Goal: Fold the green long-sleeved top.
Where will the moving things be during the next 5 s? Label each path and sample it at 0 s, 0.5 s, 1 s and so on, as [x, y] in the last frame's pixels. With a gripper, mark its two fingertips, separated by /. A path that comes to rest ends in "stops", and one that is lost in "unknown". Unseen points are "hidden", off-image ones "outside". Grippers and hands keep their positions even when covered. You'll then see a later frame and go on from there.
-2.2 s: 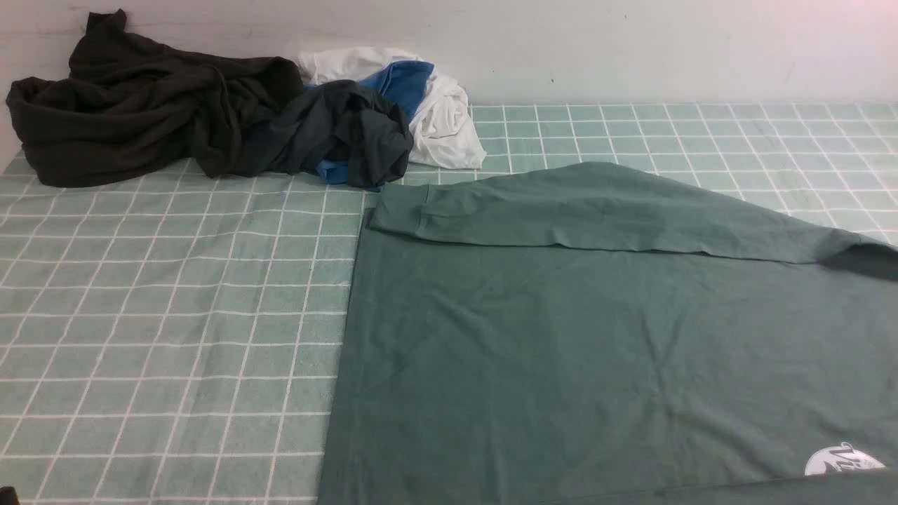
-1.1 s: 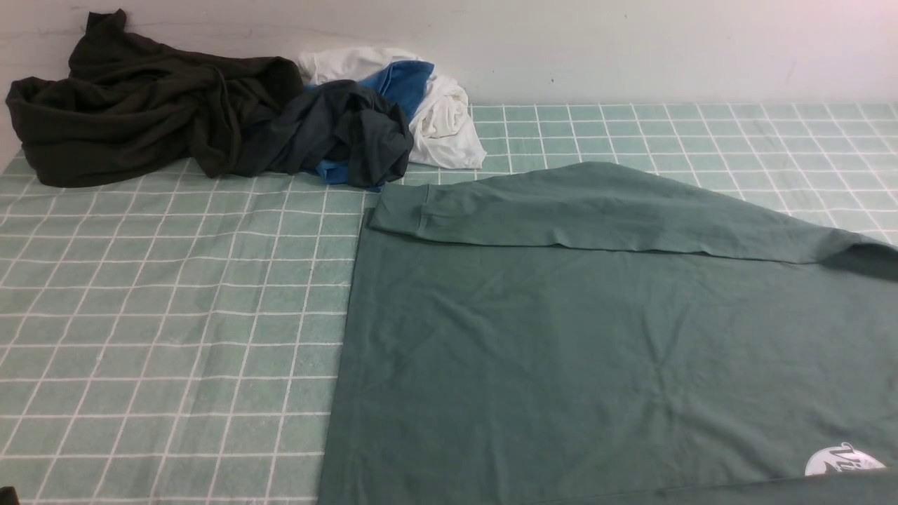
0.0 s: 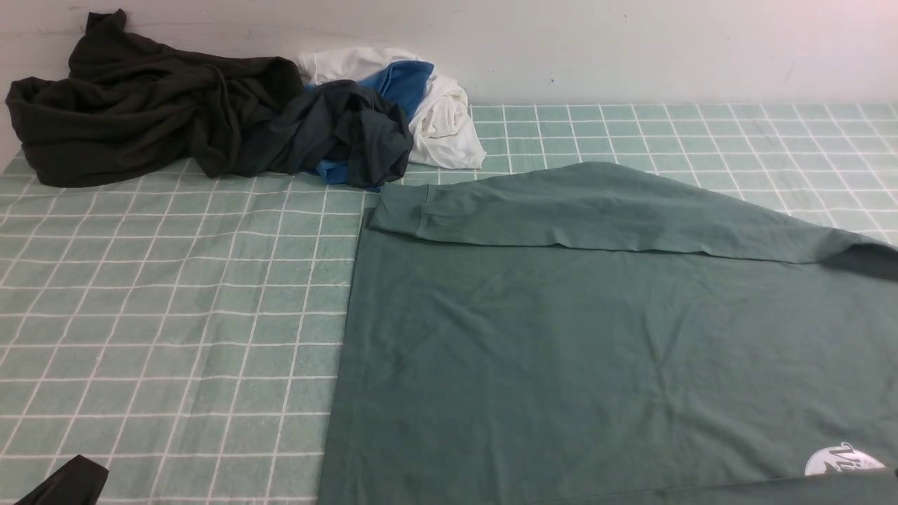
robot's left gripper: [92, 475]/[92, 474] [51, 395]/[54, 395] [201, 417]/[203, 420] outside outside outside outside [415, 401]/[416, 403] [435, 310]/[438, 315] [375, 213]/[415, 233] [374, 193]/[413, 196]
robot's right gripper: outside outside outside [888, 484]/[888, 484] [885, 477]/[885, 477] [884, 469]/[884, 469] [884, 468]/[884, 468] outside outside outside [874, 340]/[874, 340]

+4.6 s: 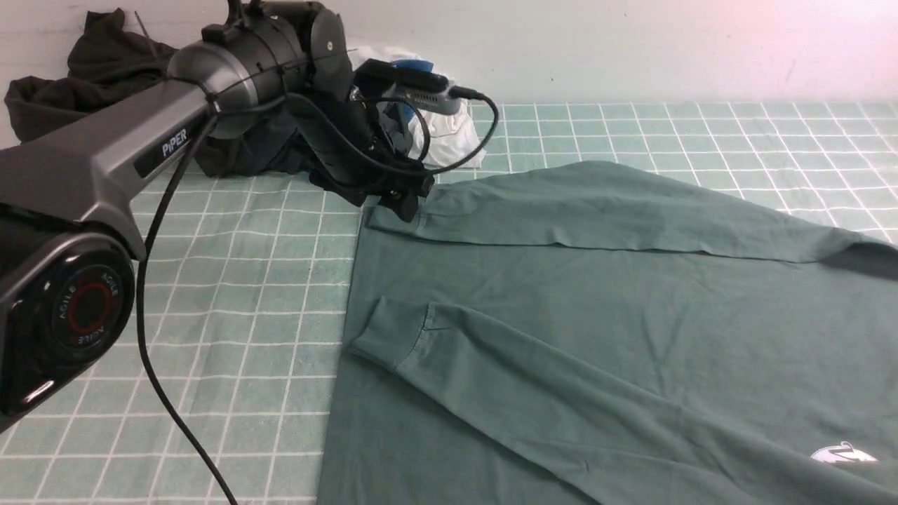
green long-sleeved top: [620, 351] [620, 351] [618, 357] [616, 363] [615, 369] [615, 369] [615, 369] [615, 369] [572, 385] [550, 393] [550, 393]
robot's left gripper: [370, 197]/[411, 212] [379, 195]/[418, 197] [411, 178]/[412, 178] [384, 109]/[387, 109] [309, 461]/[340, 485] outside outside outside outside outside outside
robot's right gripper: outside [863, 349]/[864, 349] [853, 327]/[854, 327] [861, 293]/[863, 293] [864, 328]/[866, 327] [865, 426]/[867, 425] [864, 430]/[866, 429] [864, 430]/[866, 429] [859, 435]/[862, 431] outside outside

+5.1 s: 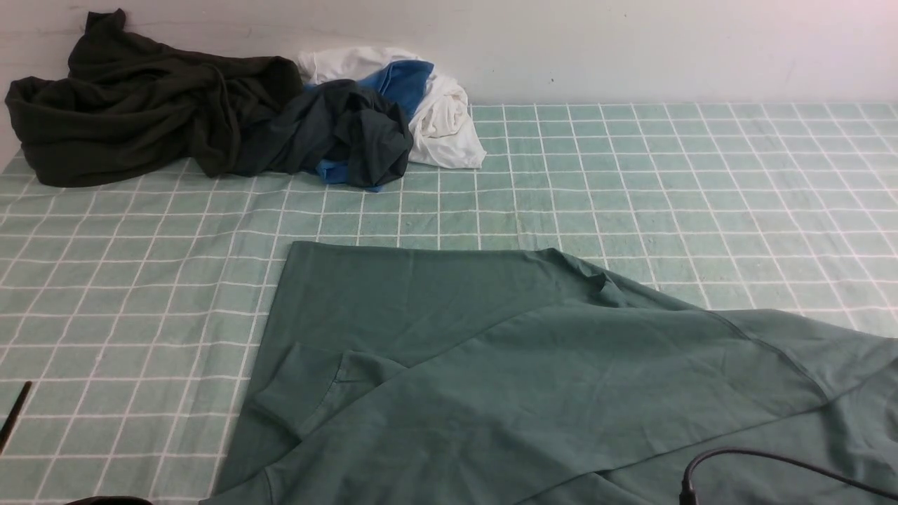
green long-sleeved top: [550, 393] [550, 393] [548, 377] [536, 328] [533, 323] [533, 330] [533, 334] [533, 334] [536, 334] [504, 322] [471, 310]
robot's left gripper: outside outside [197, 308]/[199, 312] [246, 203]/[249, 205] [256, 196]/[277, 212] [312, 241]/[329, 248] [306, 327]/[306, 327] [307, 328]/[307, 328] [305, 327]/[305, 327] [260, 283]/[260, 283] [132, 144]/[132, 144]
robot's right gripper: outside outside [781, 333]/[781, 331] [686, 232]/[686, 231] [690, 199]/[709, 179] [796, 212]/[835, 204] outside [894, 393]/outside outside outside [661, 119]/[663, 118]

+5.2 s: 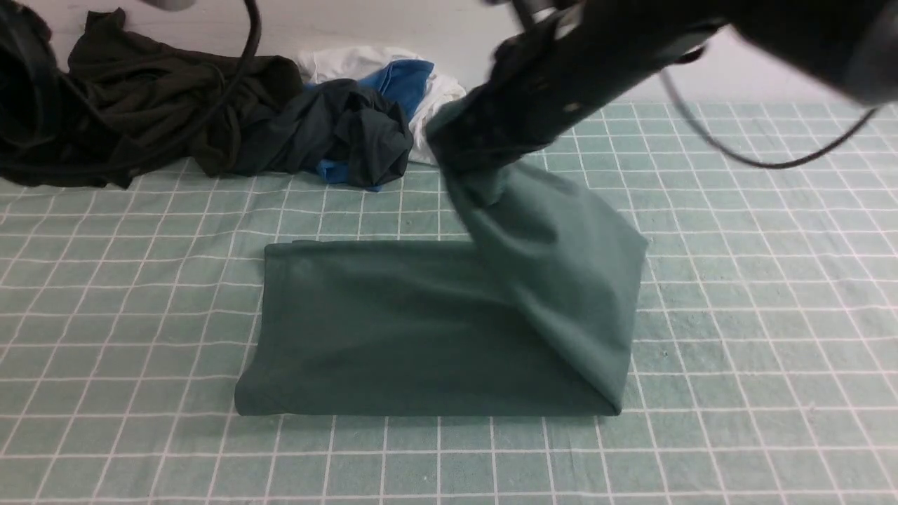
green long-sleeved top: [460, 306] [425, 328] [414, 333] stops
robot's left gripper: [86, 168]/[86, 168] outside outside outside stops
robot's right gripper: [459, 159]/[460, 159] [258, 303]/[280, 292] [319, 135]/[342, 122] [372, 336]/[372, 335] [359, 344]/[359, 344] [499, 196]/[499, 196] [744, 236]/[744, 236] outside outside outside outside

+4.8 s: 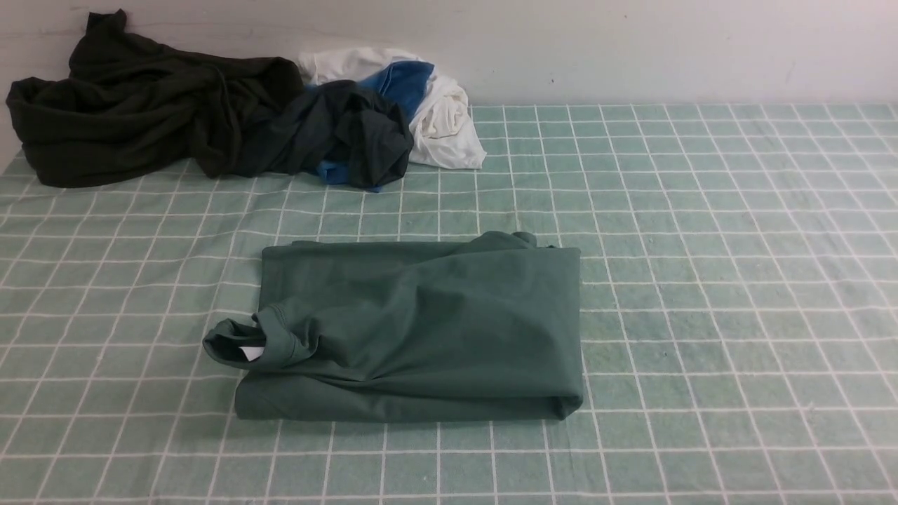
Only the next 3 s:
robot's left gripper: outside outside outside [2, 482]/[2, 482] outside stops

